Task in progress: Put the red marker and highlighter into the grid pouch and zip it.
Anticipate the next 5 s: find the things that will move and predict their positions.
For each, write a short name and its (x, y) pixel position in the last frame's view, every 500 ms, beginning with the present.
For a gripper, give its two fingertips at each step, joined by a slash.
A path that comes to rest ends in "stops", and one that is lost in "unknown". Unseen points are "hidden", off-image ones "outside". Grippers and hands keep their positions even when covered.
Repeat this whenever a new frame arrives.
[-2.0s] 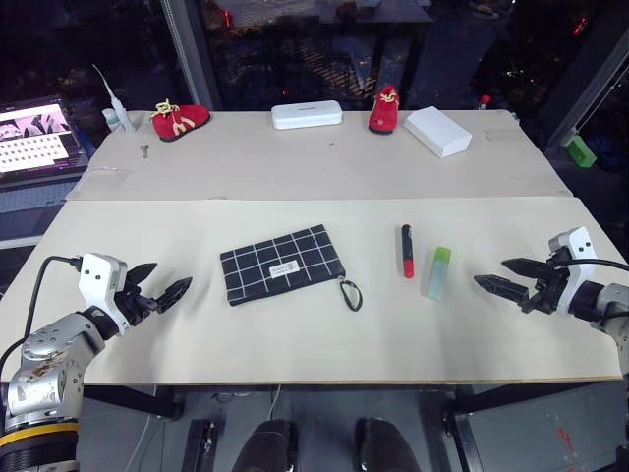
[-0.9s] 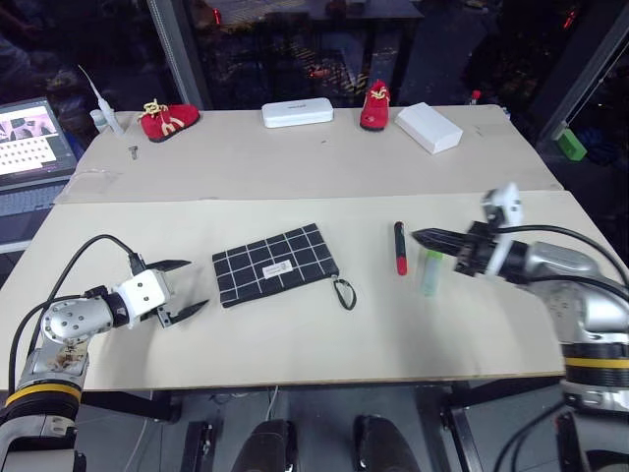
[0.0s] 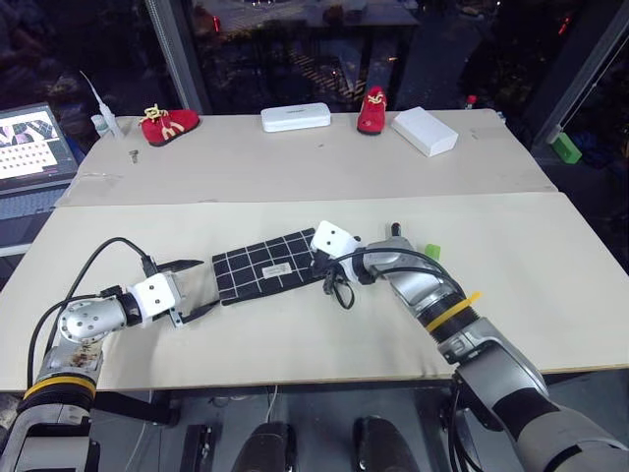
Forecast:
black grid pouch: (275, 266) (271, 262) (274, 261) (277, 261) (278, 259) (278, 256) (285, 246) (288, 244) (292, 245) (299, 246) (303, 243)
left gripper: (204, 262)/(221, 300) (239, 243)/(250, 286) (252, 259)/(259, 285) (265, 275)/(269, 283) (268, 277)/(271, 280) (266, 272)/(269, 276) (269, 259)/(272, 264) (272, 258)/(275, 263) (276, 257)/(279, 262) (281, 256)/(284, 261) (288, 254)/(291, 259)
right gripper: (311, 267)/(314, 265) (313, 263)/(317, 260) (314, 261)/(318, 257) (315, 259)/(319, 254) (323, 236)/(334, 225) (335, 199)/(358, 181) (335, 242)/(359, 228) (333, 241)/(343, 236) (309, 256)/(313, 253) (272, 279)/(276, 275) (307, 277)/(319, 261)

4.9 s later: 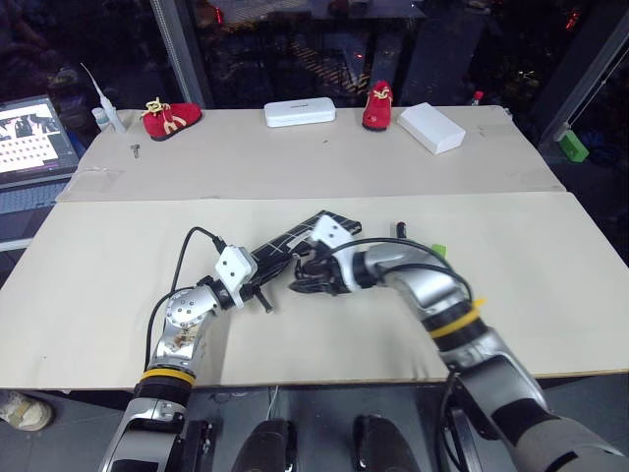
green-capped highlighter: (435, 271) (435, 271) (435, 271) (433, 269) (452, 253) (400, 239) (365, 242) hidden hidden hidden hidden
right gripper: (289, 286)/(298, 270) (381, 242)/(402, 223) (413, 257)/(437, 250) (421, 269)/(439, 264) (444, 262)/(458, 256) (398, 247)/(405, 235) (367, 250)/(371, 235) (327, 253)/(331, 240) (312, 250)/(320, 229) (361, 236)/(370, 206) (377, 244)/(403, 232)

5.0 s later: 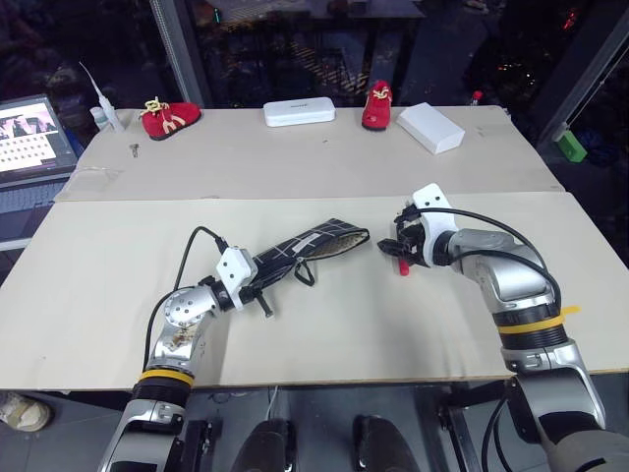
red and black marker: (403, 250) (398, 249) (404, 239) (394, 208) (358, 244) (327, 247) hidden hidden hidden hidden hidden
right gripper: (377, 244)/(403, 232) (382, 252)/(404, 246) (394, 238)/(407, 233) (390, 213)/(398, 205) (359, 249)/(360, 239) (318, 252)/(319, 242) (309, 251)/(312, 237) (354, 237)/(358, 208) (335, 250)/(338, 230) (315, 263)/(318, 252) (368, 257)/(371, 252)

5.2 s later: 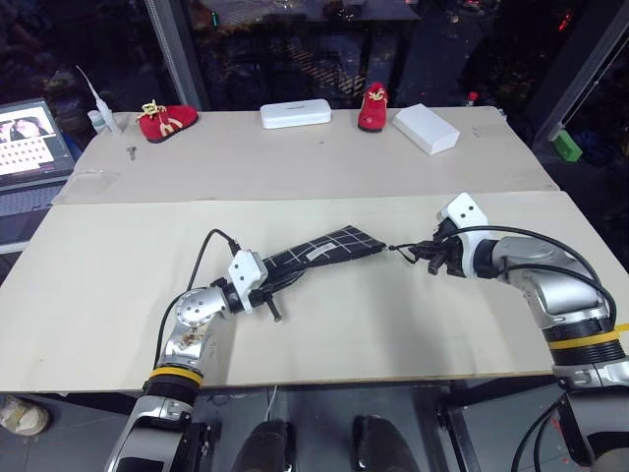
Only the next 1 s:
black grid pouch: (320, 254) (324, 256) (362, 270)
left gripper: (303, 265)/(306, 270) (307, 268)/(310, 274) (339, 273)/(340, 278)
right gripper: (408, 250)/(413, 246) (386, 278)/(408, 260) (451, 289)/(471, 271)

